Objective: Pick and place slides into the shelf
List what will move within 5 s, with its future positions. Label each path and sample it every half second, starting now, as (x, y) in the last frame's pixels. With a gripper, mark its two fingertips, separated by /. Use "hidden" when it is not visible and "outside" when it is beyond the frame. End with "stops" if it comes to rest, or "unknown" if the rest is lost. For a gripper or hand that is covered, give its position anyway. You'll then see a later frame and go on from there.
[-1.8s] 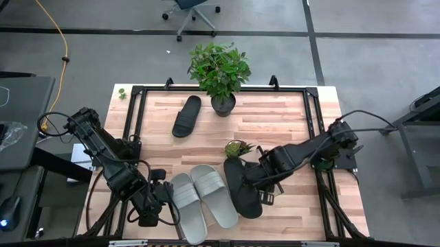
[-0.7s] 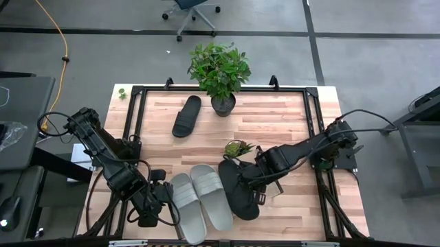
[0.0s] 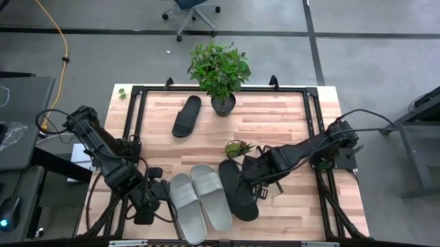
robot's left gripper: (161, 200)/(161, 203) (158, 164)/(157, 167) (178, 123)/(178, 125) (171, 105)/(171, 107) (166, 88)/(166, 91) (173, 92)/(174, 93) (175, 98)/(176, 99) (182, 104)/(182, 106) (186, 103)/(184, 108) (181, 110)/(179, 115) (183, 110)/(181, 115)
robot's right gripper: (258, 177)/(260, 172) (254, 160)/(256, 154) (255, 134)/(257, 128) (256, 121)/(259, 117) (257, 113)/(261, 109) (255, 116)/(259, 112) (255, 120)/(259, 116) (255, 123)/(259, 119) (255, 125)/(258, 120) stops

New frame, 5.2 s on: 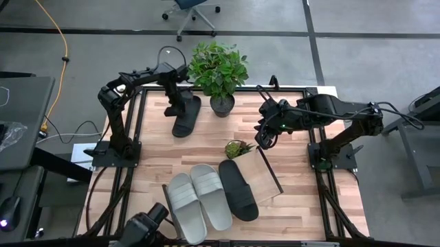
black slide: (186, 117) (185, 117) (184, 117) (176, 118) (168, 114) (161, 115) (171, 120) (187, 122) (198, 130) (208, 139) (215, 147)
robot's left gripper: (184, 113)/(182, 118) (182, 118)/(179, 122) (179, 121)/(179, 121) (173, 123)/(173, 123) (165, 118)/(165, 119) (157, 121)/(157, 121) (167, 130)/(167, 130) (182, 132)/(182, 132) (194, 150)/(194, 150) (203, 151)/(203, 151) (208, 162)/(208, 162)
robot's right gripper: (255, 128)/(258, 123) (255, 126)/(258, 122) (255, 125)/(259, 121) (255, 125)/(259, 120) (258, 127)/(262, 122) (257, 127)/(260, 122) (243, 123)/(244, 118) (227, 129)/(229, 125) (225, 130)/(226, 126) (220, 127)/(222, 120) (218, 125)/(220, 118)

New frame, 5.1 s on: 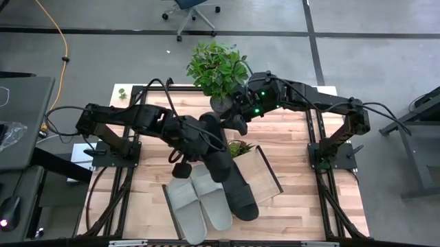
black slide: (216, 148) (217, 148) (218, 148) (218, 149) (219, 150) (236, 143) (259, 155) (260, 167) (261, 178) stops
robot's left gripper: (209, 162)/(209, 162) (210, 162)/(210, 162) (212, 161)/(212, 161) (213, 161)/(213, 161) (214, 157)/(213, 159) (215, 150)/(213, 155) (204, 137)/(203, 141) (200, 137)/(199, 140) (197, 137)/(196, 141) (194, 138)/(193, 141) (193, 138)/(192, 141)
robot's right gripper: (217, 125)/(219, 118) (216, 125)/(219, 119) (217, 123)/(218, 119) (216, 123)/(217, 122) (222, 124)/(223, 123) (235, 121)/(236, 120) (257, 129)/(258, 127) (258, 137)/(259, 136) (256, 154)/(256, 153) (258, 150)/(259, 149) (260, 149)/(261, 148)

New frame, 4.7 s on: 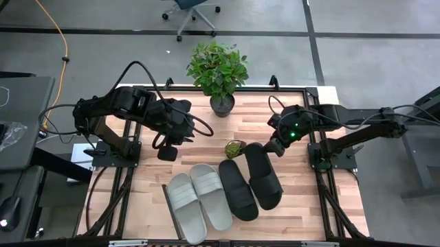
robot's right gripper: (261, 151)/(262, 150) (260, 147)/(261, 146) (256, 153)/(256, 152) (255, 153)/(255, 152) (254, 151)/(255, 149) (255, 151)/(257, 148) (257, 151)/(259, 147) (264, 146)/(267, 141) (258, 150)/(260, 147) (263, 153)/(265, 150) (271, 166)/(272, 164)

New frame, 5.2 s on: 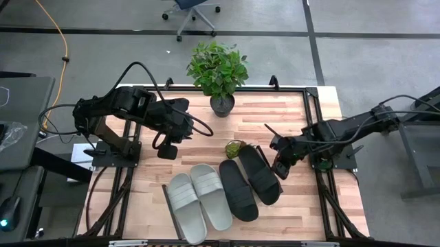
robot's left gripper: (192, 135)/(191, 138) (192, 135)/(191, 138) (191, 135)/(190, 138) (191, 135)/(190, 138) (191, 135)/(190, 138) (190, 135)/(189, 138) (171, 116)/(170, 119) (139, 83)/(139, 87) (150, 109)/(150, 112) (162, 126)/(162, 127) (169, 134)/(169, 134)
robot's right gripper: (272, 169)/(273, 166) (270, 171)/(271, 168) (270, 170)/(271, 167) (270, 170)/(272, 167) (267, 170)/(268, 167) (264, 165)/(266, 163) (265, 148)/(265, 145) (303, 115)/(302, 112) (307, 123)/(307, 123) (302, 128)/(302, 128) (298, 129)/(298, 129)

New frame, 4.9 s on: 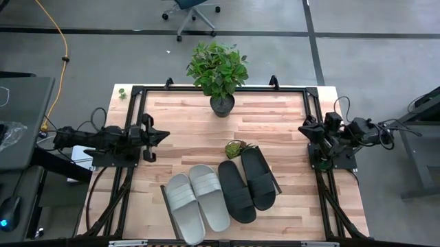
robot's right gripper: (298, 129)/(298, 129) (299, 128)/(299, 128) (291, 133)/(291, 133) (287, 135)/(287, 135) (276, 141)/(276, 141) stops

